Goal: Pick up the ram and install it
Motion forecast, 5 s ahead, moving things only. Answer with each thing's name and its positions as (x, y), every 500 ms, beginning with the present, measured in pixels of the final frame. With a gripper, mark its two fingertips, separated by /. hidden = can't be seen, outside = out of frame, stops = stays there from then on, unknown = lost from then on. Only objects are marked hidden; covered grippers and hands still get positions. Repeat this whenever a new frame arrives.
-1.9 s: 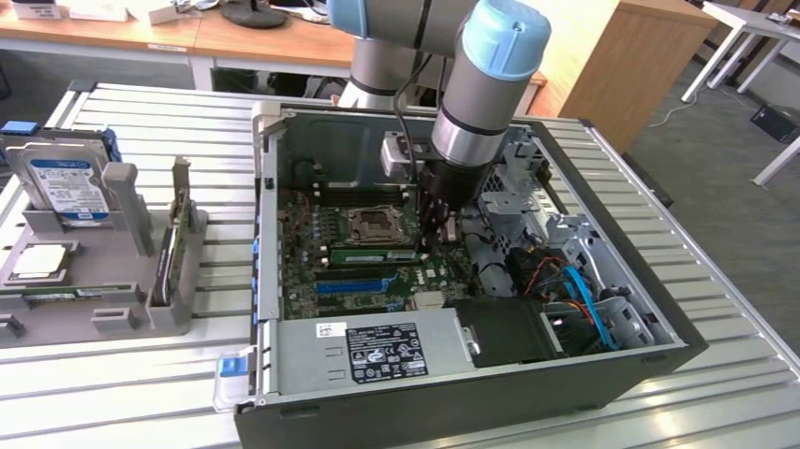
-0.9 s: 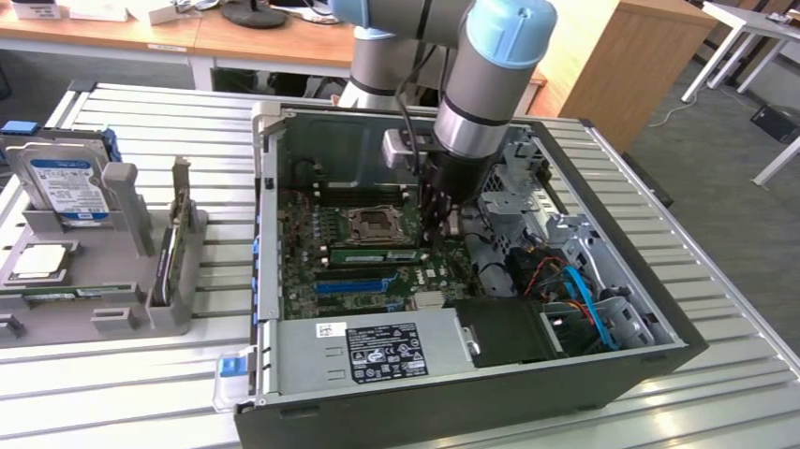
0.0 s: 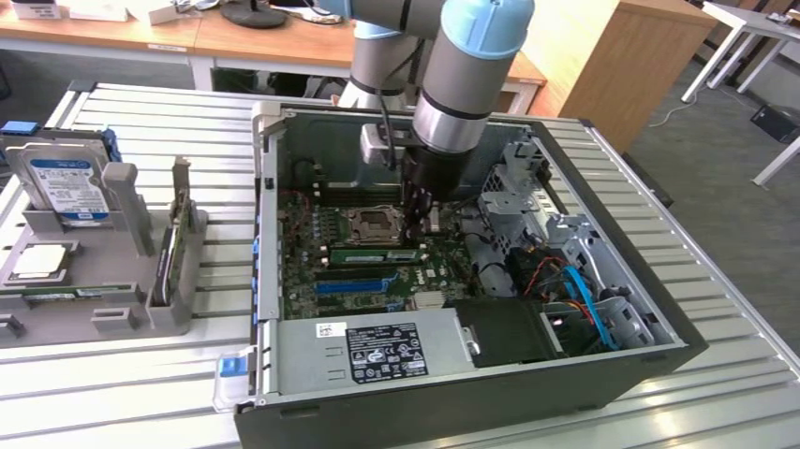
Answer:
black robot gripper: (411, 242)/(411, 238) (400, 243)/(400, 239) (390, 244)/(390, 240) (379, 245)/(379, 241) (369, 246)/(369, 242) (361, 246)/(361, 242) stops

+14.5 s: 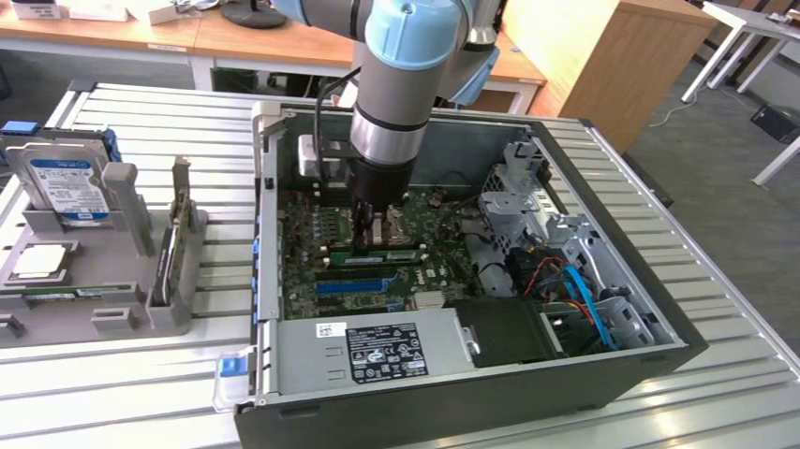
black robot gripper: (360, 256)/(360, 252) (360, 256)/(360, 252) (360, 256)/(360, 252) (360, 256)/(360, 252) (360, 252)/(360, 248) (361, 247)/(361, 243) (363, 240)/(363, 236) (364, 236)/(364, 232) (364, 236)/(364, 232) (370, 236)/(370, 232) (377, 236)/(377, 232)

